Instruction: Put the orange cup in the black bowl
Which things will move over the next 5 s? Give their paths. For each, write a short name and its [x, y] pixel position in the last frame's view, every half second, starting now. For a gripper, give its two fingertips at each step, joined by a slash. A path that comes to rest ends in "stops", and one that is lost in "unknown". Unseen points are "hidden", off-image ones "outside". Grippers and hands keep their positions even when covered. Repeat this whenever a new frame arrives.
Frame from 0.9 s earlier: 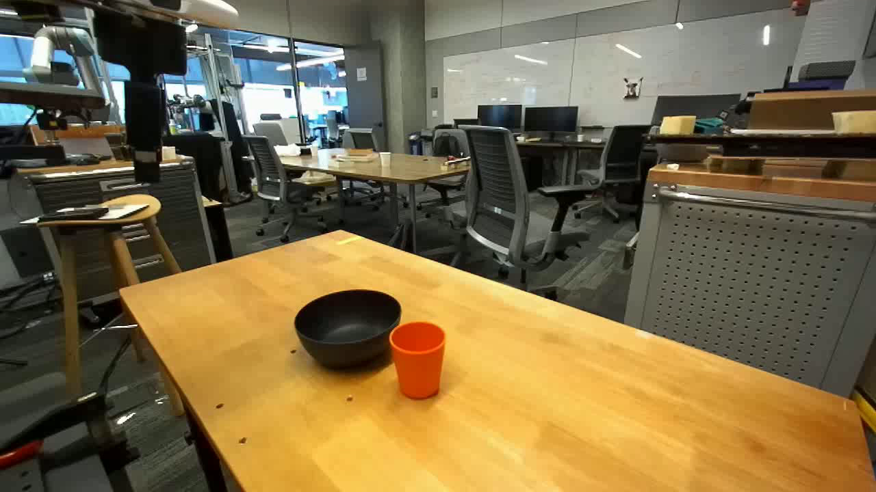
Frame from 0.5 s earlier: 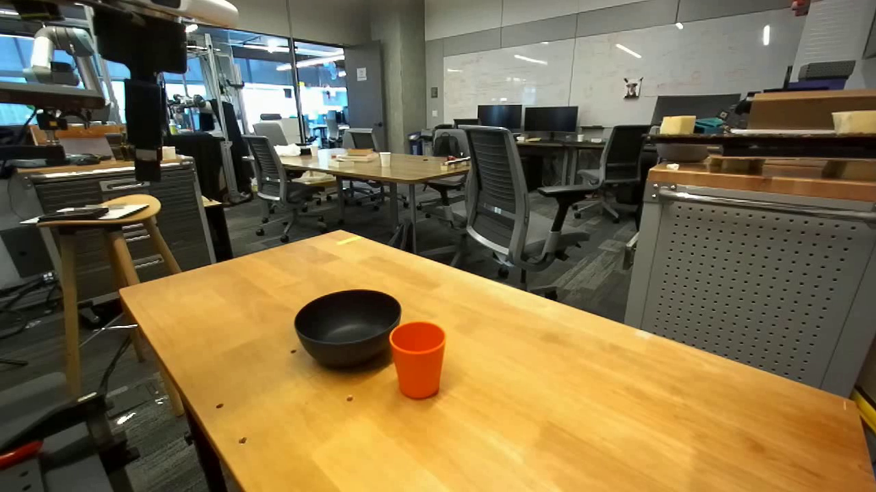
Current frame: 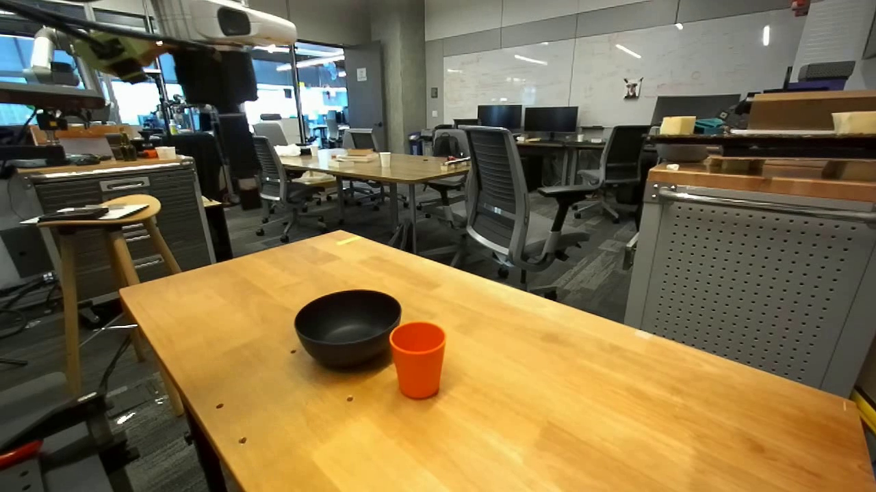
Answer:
orange cup: [418, 359] [418, 359] [418, 359] [418, 359] [426, 354] [416, 316] [390, 258] [356, 260] [329, 297] [340, 309] [346, 319]
gripper: [253, 208]/[243, 195] [354, 300]/[344, 274] [405, 352]/[392, 320] [434, 369]/[426, 351] [442, 359]/[440, 356] [433, 339]/[433, 336] [408, 248]/[407, 247] [351, 251]/[351, 250] [327, 297]/[328, 295] [337, 313]/[337, 311] [349, 313]/[349, 310]

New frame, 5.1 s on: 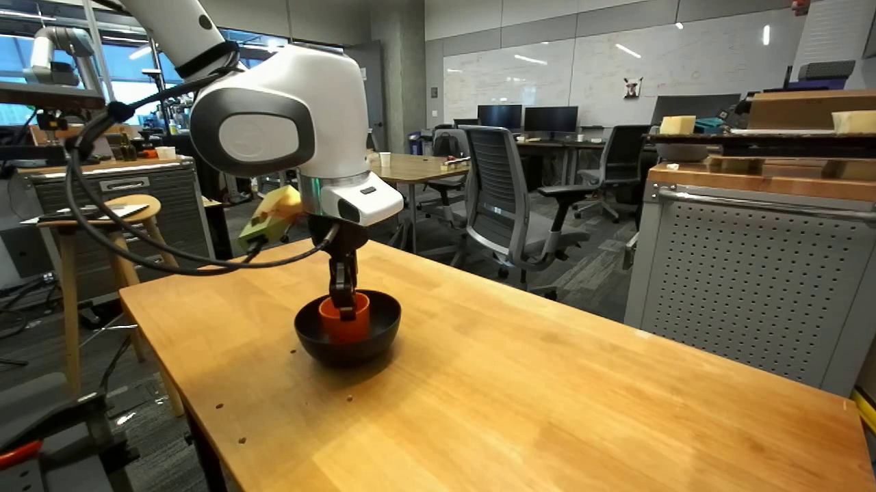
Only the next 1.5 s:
gripper: [349, 319]/[349, 312] [346, 329]/[348, 300] [333, 274]/[325, 249] [260, 215]/[246, 209]

